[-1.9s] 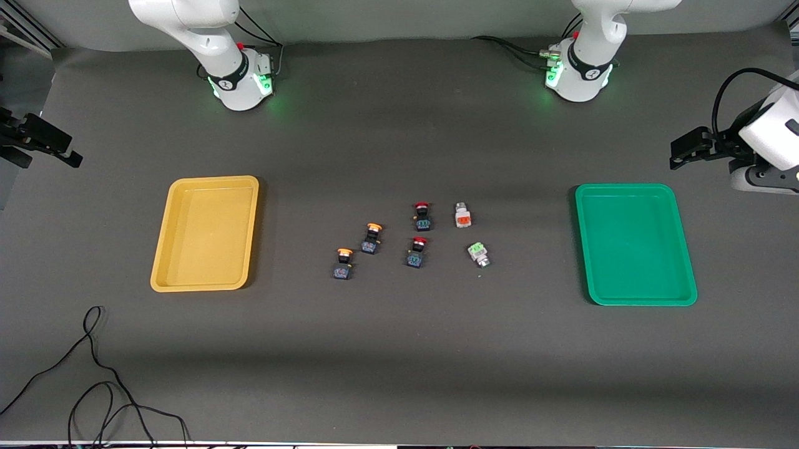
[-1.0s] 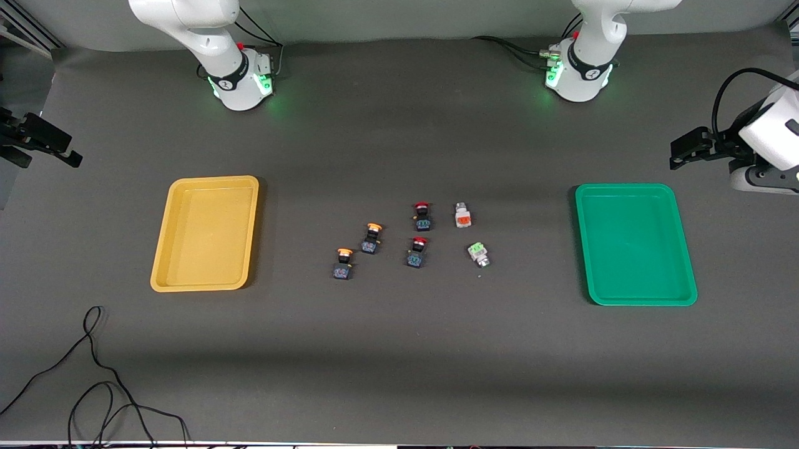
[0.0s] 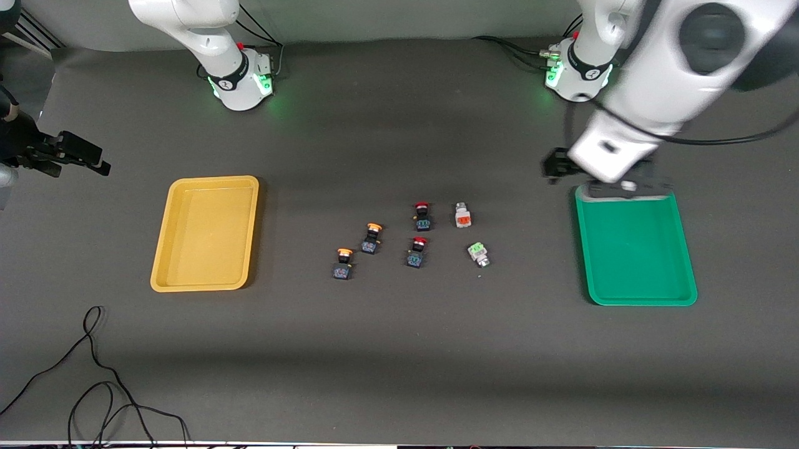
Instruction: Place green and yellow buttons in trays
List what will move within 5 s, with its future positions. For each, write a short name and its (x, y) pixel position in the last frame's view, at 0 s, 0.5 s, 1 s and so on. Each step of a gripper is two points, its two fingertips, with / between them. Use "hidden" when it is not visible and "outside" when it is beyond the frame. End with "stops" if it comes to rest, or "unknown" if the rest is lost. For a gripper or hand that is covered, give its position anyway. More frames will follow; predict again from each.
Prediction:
white and orange button: (463, 216) (463, 216) (463, 216) hidden hidden hidden hidden hidden (637, 233) (620, 246) (617, 248)
robot's left gripper: (551, 180)/(599, 177) (465, 172)/(508, 167) (449, 193)/(487, 188) (446, 218)/(480, 213) (450, 221)/(481, 216) (458, 221)/(472, 219) (473, 228)/(488, 224) (569, 226)/(586, 223) (634, 242)/(650, 240) (611, 252)/(626, 250) (617, 254)/(652, 250)
robot's right gripper: (62, 173)/(107, 171) (68, 178)/(113, 175) (69, 178)/(113, 175) (69, 178)/(113, 175) (88, 182)/(133, 179) (195, 221)/(235, 225) (264, 243)/(298, 248) (298, 253)/(331, 258) (315, 266)/(347, 269) (319, 269)/(350, 272) (324, 279)/(338, 281)

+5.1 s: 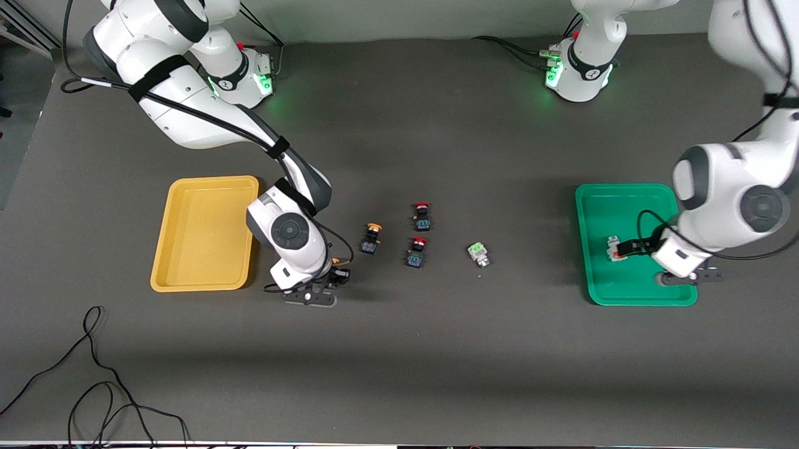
white and green button: (478, 254) (478, 254) (478, 254) hidden hidden hidden (613, 237) (668, 242) (658, 248) (649, 249) (648, 249)
yellow-capped black button: (338, 272) (284, 263) (224, 253) (219, 245) (217, 236) (226, 236) (228, 236) (228, 236) hidden hidden (228, 236)
robot's left gripper: (623, 253)/(660, 249) (602, 254)/(641, 248) (505, 248)/(539, 235) (461, 254)/(491, 239) (467, 259)/(486, 249) (483, 259)/(497, 253) (585, 238)/(603, 234) (672, 237)/(688, 238) (646, 247)/(661, 247) (642, 251)/(675, 252) (692, 236)/(734, 239)
robot's right gripper: (324, 283)/(335, 284) (277, 275)/(289, 276) (215, 260)/(228, 259) (220, 252)/(231, 250) (217, 246)/(225, 243) (223, 245)/(233, 240) (209, 250)/(225, 243) (183, 246)/(209, 243) (241, 238)/(272, 243) (314, 233)/(347, 241) (345, 241)/(377, 247)

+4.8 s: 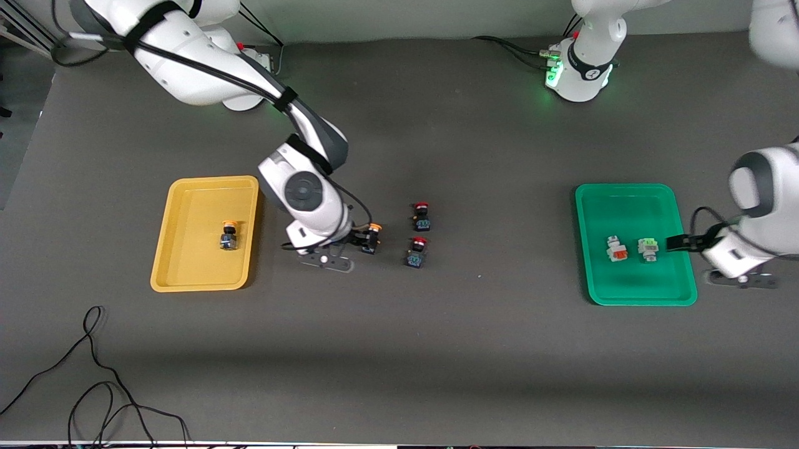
yellow-capped black button: (371, 238) (375, 239) (377, 241) (349, 240) (280, 235) (193, 231) (156, 234) (177, 237) (193, 239) stops
robot's left gripper: (670, 247)/(708, 250) (716, 215)/(763, 218) (702, 178)/(753, 184) (658, 172)/(710, 176) (660, 172)/(711, 176) (663, 172)/(715, 176) (668, 172)/(721, 175) (669, 171)/(722, 174) (669, 170)/(722, 173) stops
robot's right gripper: (335, 240)/(367, 246) (351, 241)/(383, 248) (359, 244)/(379, 248) (354, 259)/(368, 263) (289, 248)/(304, 251) (185, 242)/(202, 241) (149, 245)/(164, 242) (176, 249)/(190, 246) (191, 246)/(204, 243) (165, 245)/(197, 237) (90, 219)/(131, 212)

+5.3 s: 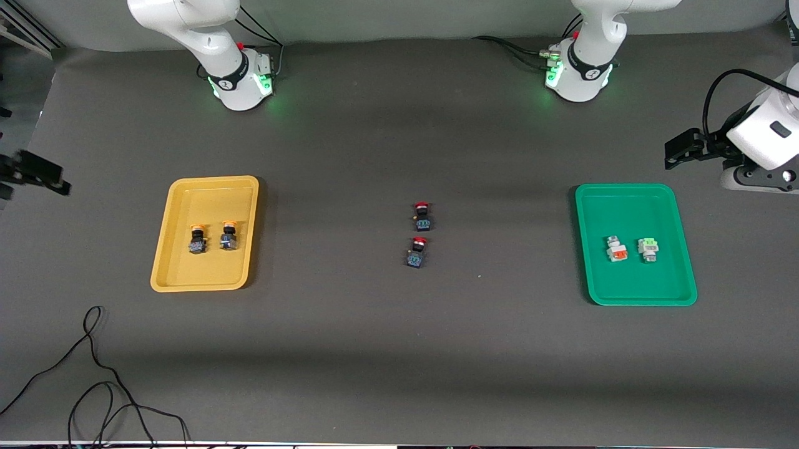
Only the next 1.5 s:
robot's right gripper: (16, 195)/(68, 192) outside/(49, 179) (3, 169)/(56, 170) (12, 168)/(63, 168)

